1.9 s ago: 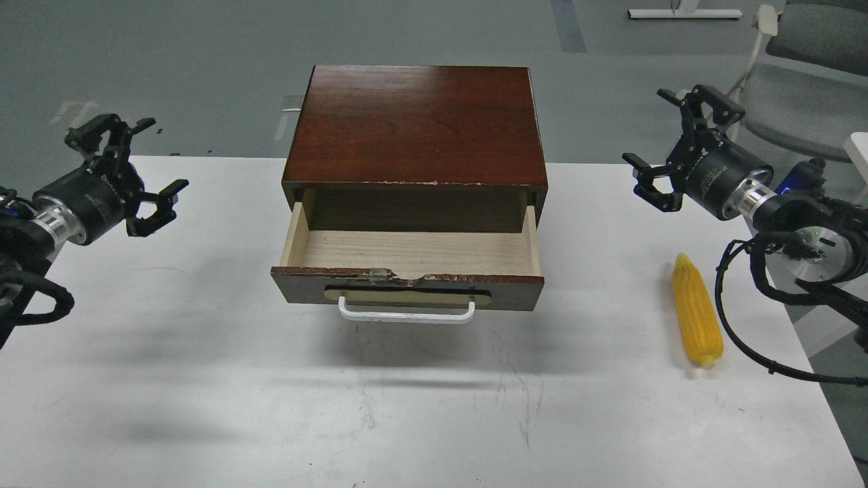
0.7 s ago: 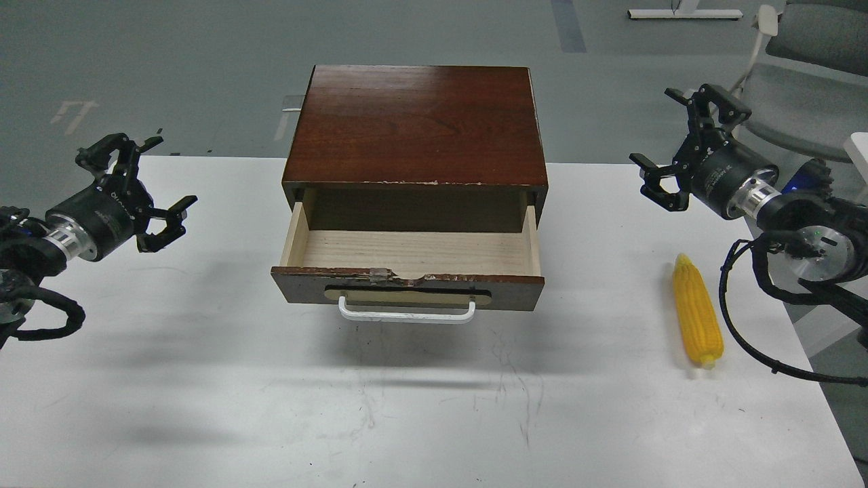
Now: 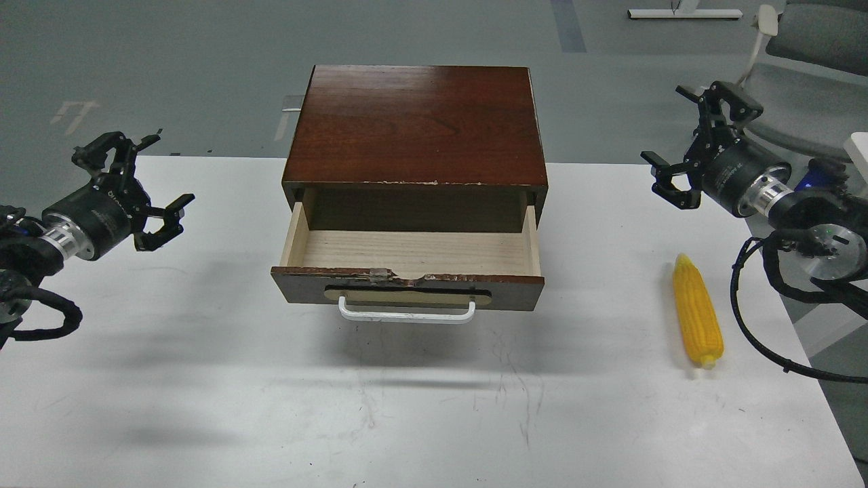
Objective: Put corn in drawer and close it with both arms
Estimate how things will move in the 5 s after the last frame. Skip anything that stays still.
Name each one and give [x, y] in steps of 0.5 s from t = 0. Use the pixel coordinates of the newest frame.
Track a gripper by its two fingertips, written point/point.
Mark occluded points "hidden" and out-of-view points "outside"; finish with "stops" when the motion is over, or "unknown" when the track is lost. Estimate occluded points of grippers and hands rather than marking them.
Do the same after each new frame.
yellow corn cob: [697, 310] [697, 310] [697, 310] [697, 310] [701, 312] [698, 169] [535, 117] [408, 179] [382, 213] [384, 224] [385, 227]
robot's left gripper: [153, 138]/[187, 192] [154, 139]/[188, 192] [153, 142]/[186, 195] [158, 147]/[191, 199] [152, 155]/[185, 207] [151, 162]/[183, 214] [148, 160]/[181, 212] [133, 155]/[167, 208] [120, 154]/[155, 207] stops
robot's right gripper: [683, 93]/[649, 152] [683, 93]/[653, 152] [698, 155]/[723, 189] [717, 273]/[761, 281] [684, 297]/[692, 298] [695, 216]/[695, 216] [509, 48]/[509, 48] [397, 202]/[400, 184] [384, 252]/[391, 192] [373, 231]/[386, 169] outside

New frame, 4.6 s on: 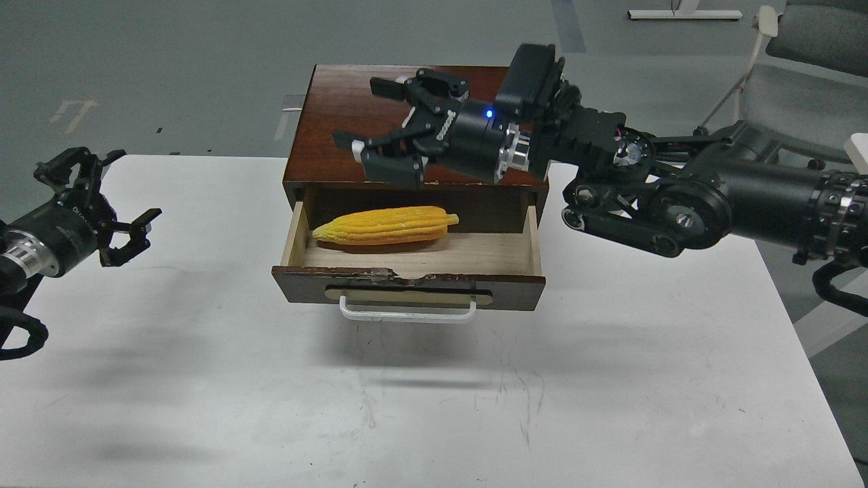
robot's left gripper: [119, 153]/[154, 206] [120, 153]/[155, 206] [127, 139]/[164, 193] outside/[109, 24] [322, 164]/[310, 173] [389, 231]/[376, 226] [408, 303]/[408, 303] [435, 381]/[435, 381] [430, 364]/[430, 364] [419, 338]/[419, 338] [408, 331]/[408, 331]
robot's right gripper: [349, 173]/[376, 117] outside/[558, 2] [669, 78]/[634, 134] [695, 96]/[660, 150] [717, 115]/[685, 167] [721, 134]/[694, 186] [729, 144]/[703, 194] [724, 156]/[700, 205] [720, 159]/[697, 208] [717, 160]/[693, 209] [713, 161]/[690, 210]

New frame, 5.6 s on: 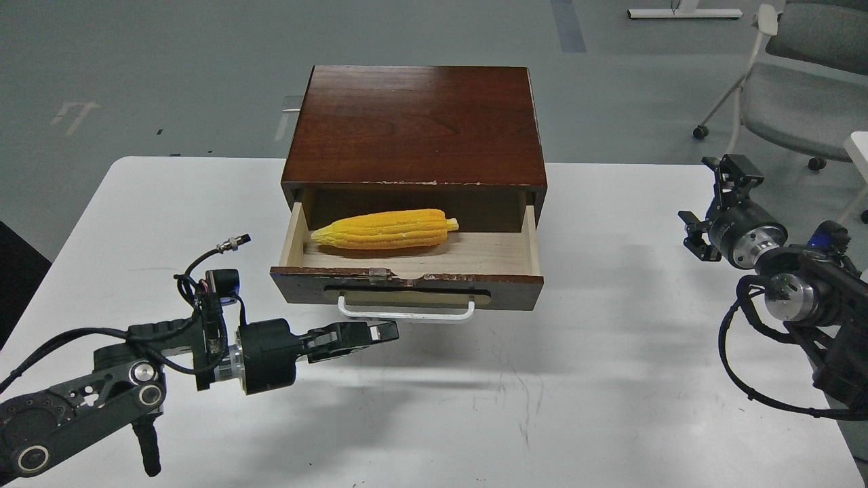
yellow corn cob: [385, 229] [385, 229] [385, 227] [385, 209] [385, 208] [385, 207] [385, 202] [385, 194] [385, 191] hidden hidden
wooden drawer with white handle: [410, 252] [410, 252] [410, 249] [411, 241] [411, 241] [411, 239] [411, 233] [412, 225] [413, 218] [414, 206] [415, 197]
robot's left gripper: [400, 330]/[400, 330] [401, 329]/[401, 329] [402, 323]/[402, 323] [399, 304]/[399, 304] [403, 314]/[402, 315] [397, 315]/[396, 316] [391, 285]/[390, 286] [392, 285]/[390, 287] [396, 276]/[394, 278] [401, 261]/[399, 264] [402, 249]/[399, 252]

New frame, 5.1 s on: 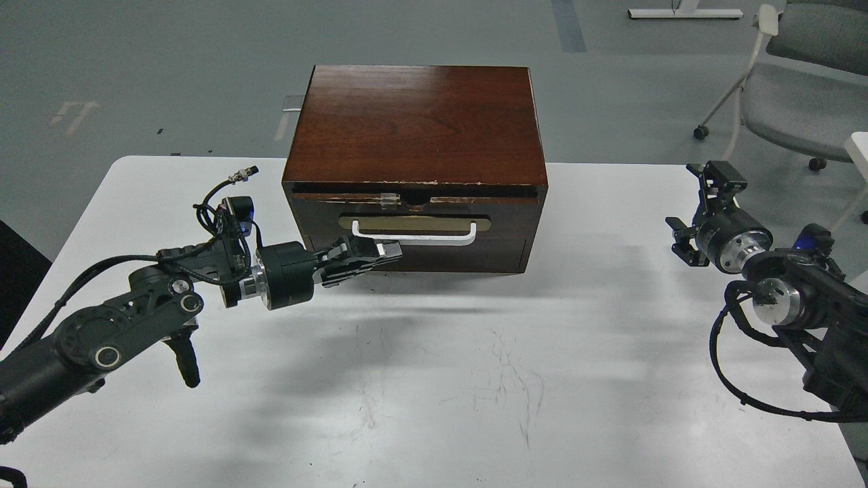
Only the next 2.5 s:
robot's left gripper: [404, 246]/[401, 249] [411, 237]/[407, 241] [415, 233]/[410, 239] [397, 205]/[392, 220] [175, 22]/[201, 75] [149, 133]/[179, 184]
robot's right gripper: [692, 169]/[672, 217] [692, 169]/[672, 218] [692, 170]/[672, 219] [692, 170]/[672, 218] [693, 96]/[662, 146] [645, 74]/[612, 124]

